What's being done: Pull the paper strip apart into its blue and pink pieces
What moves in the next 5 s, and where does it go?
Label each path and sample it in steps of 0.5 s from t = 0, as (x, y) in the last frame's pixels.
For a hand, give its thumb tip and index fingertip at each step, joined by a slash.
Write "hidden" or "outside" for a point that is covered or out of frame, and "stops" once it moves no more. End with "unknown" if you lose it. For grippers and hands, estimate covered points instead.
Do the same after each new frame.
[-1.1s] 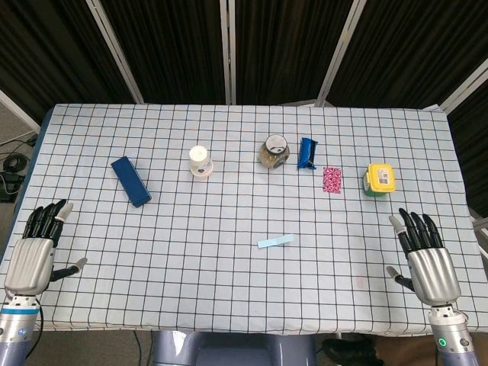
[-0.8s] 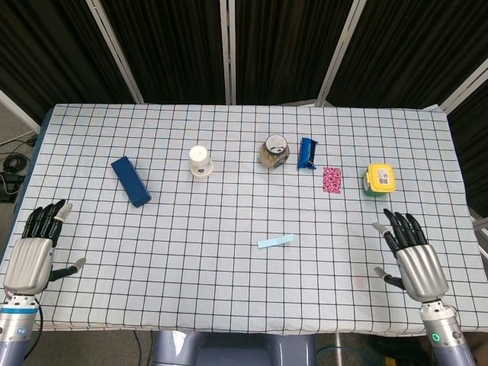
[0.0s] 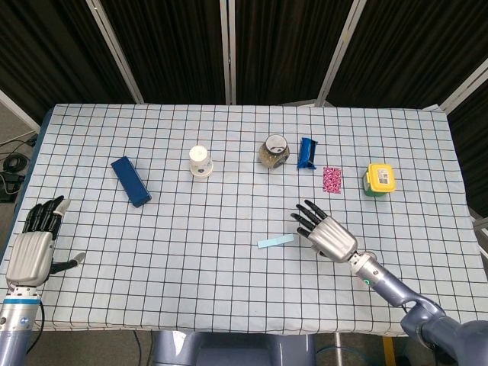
light blue paper piece: (284, 239) (284, 239) (284, 239) (284, 240) (281, 242) (265, 238) (245, 228) (236, 224) stops
pink paper piece with blue back: (270, 242) (270, 242) (270, 242) (270, 243) (268, 244) (255, 243) (237, 236) (227, 232) (220, 231) stops
left robot hand: (84, 255)/(69, 200) (85, 254)/(70, 200) (85, 255)/(70, 200) (86, 255)/(72, 201) (91, 256)/(78, 201) (127, 254)/(120, 199) (175, 248)/(177, 200) (203, 242)/(207, 212) (218, 237)/(220, 226) (218, 237)/(219, 230) (216, 235)/(217, 231)
right robot hand: (312, 247)/(298, 231) (294, 243)/(284, 236) (290, 243)/(284, 239) (289, 244)/(285, 240) (286, 244)/(283, 241) (271, 238)/(267, 234) (250, 226)/(248, 223) (240, 222)/(238, 218) stops

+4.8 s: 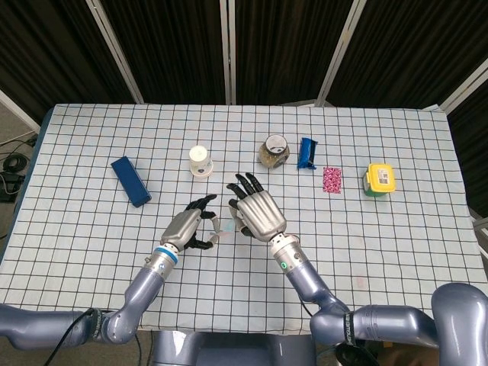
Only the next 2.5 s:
light blue paper piece: (233, 226) (233, 225) (252, 219) (281, 209) (286, 188) (286, 188)
pink paper piece with blue back: (220, 233) (218, 232) (198, 229) stops
left robot hand: (217, 236)/(218, 232) (215, 234)/(216, 231) (194, 231)/(195, 227) (184, 233)/(181, 196) (152, 226)/(143, 173) (91, 255)/(75, 198)
right robot hand: (238, 223)/(236, 220) (240, 223)/(238, 220) (260, 216)/(257, 213) (291, 217)/(283, 192) (340, 227)/(336, 176) (410, 264)/(423, 210)

